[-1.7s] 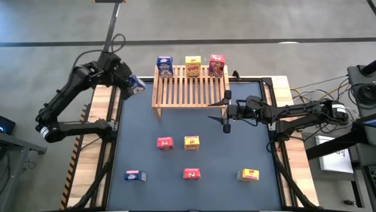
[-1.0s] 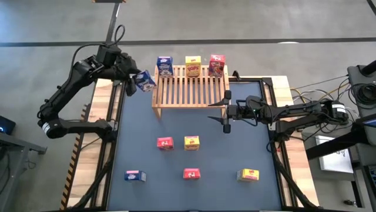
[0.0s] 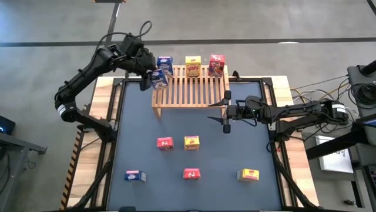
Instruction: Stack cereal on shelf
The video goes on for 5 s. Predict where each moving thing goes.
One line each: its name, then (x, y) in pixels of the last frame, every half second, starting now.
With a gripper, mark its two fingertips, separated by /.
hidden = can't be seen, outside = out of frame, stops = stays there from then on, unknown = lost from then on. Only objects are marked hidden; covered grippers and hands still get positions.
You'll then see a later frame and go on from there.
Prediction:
robot's left gripper: (158, 72)/(158, 78) (162, 73)/(162, 79) (165, 74)/(165, 81) (165, 73)/(165, 81) (161, 71)/(162, 80) (146, 72)/(147, 81) (142, 105)/(143, 114) (146, 127)/(147, 135) (138, 140)/(140, 148) (134, 148)/(136, 156) (133, 150)/(135, 158)

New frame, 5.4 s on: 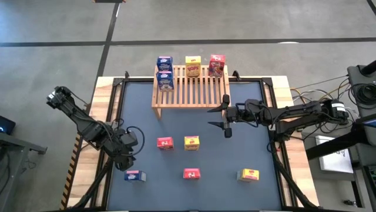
blue cereal box: (135, 176) (135, 176) (135, 176) (135, 176) (135, 176) (135, 176) (135, 177) (135, 176) (136, 175) (143, 161) (156, 139)
robot's left gripper: (133, 151)/(135, 159) (131, 162)/(134, 173) (129, 168)/(132, 183) (131, 166)/(134, 180) (132, 166)/(133, 179) (132, 170)/(132, 182) (129, 168)/(130, 180) (130, 169)/(131, 181) (131, 169)/(131, 178) (132, 164)/(132, 172) (147, 135)/(149, 143)

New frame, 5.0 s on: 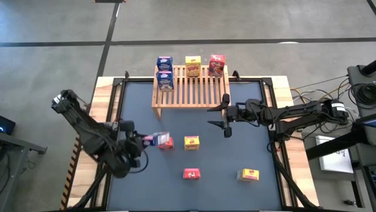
blue cereal box: (156, 139) (155, 118) (157, 104) (159, 96) (162, 95) (164, 94) stops
robot's left gripper: (147, 135)/(149, 143) (146, 114)/(148, 122) (147, 96)/(149, 104) (150, 91)/(152, 98) (154, 93)/(156, 100) (157, 89)/(158, 95) (157, 90)/(157, 97) (157, 90)/(157, 97) (159, 87)/(159, 94) (157, 85)/(158, 95) (147, 78)/(149, 88)

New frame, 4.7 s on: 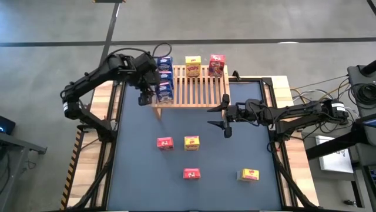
robot's left gripper: (152, 84)/(153, 94) (139, 83)/(141, 92) (143, 113)/(143, 121) (153, 125)/(155, 133) (155, 124)/(157, 131) (156, 126)/(159, 133) stops
robot's right gripper: (207, 121)/(207, 112) (207, 121)/(207, 112) (207, 122)/(207, 113) (209, 137)/(207, 128) (201, 144)/(199, 136) (198, 144)/(197, 135) (197, 144)/(197, 130) (197, 145)/(197, 131) (192, 151)/(191, 138) (191, 149)/(190, 140) (193, 145)/(192, 138)

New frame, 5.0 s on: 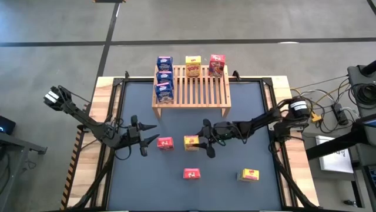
yellow cereal box: (192, 143) (194, 137) (200, 105) (197, 92) (192, 85) (191, 81) (192, 79) stops
robot's right gripper: (193, 145)/(192, 138) (194, 139)/(193, 132) (201, 106)/(201, 99) (196, 84)/(196, 78) (190, 82)/(190, 76) (193, 77)/(193, 71) (192, 78)/(193, 73) (192, 81)/(192, 73) (193, 80)/(193, 71) (205, 73)/(207, 63) (217, 77)/(220, 69)

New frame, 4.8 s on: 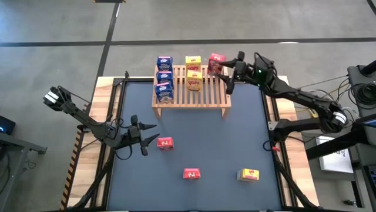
robot's left gripper: (157, 126)/(160, 133) (157, 126)/(160, 133) (157, 126)/(160, 133) (157, 126)/(160, 133) (157, 126)/(160, 133) (157, 126)/(160, 133) (158, 128)/(160, 135) (159, 133)/(160, 141) (158, 139)/(158, 147) stops
robot's right gripper: (215, 72)/(218, 63) (218, 84)/(220, 76) (214, 83)/(217, 76) (215, 81)/(219, 74) (215, 82)/(219, 75) (218, 96)/(220, 88) (225, 119)/(224, 110) (226, 136)/(225, 126) (236, 147)/(237, 138) (243, 169)/(244, 159) (248, 182)/(248, 172)

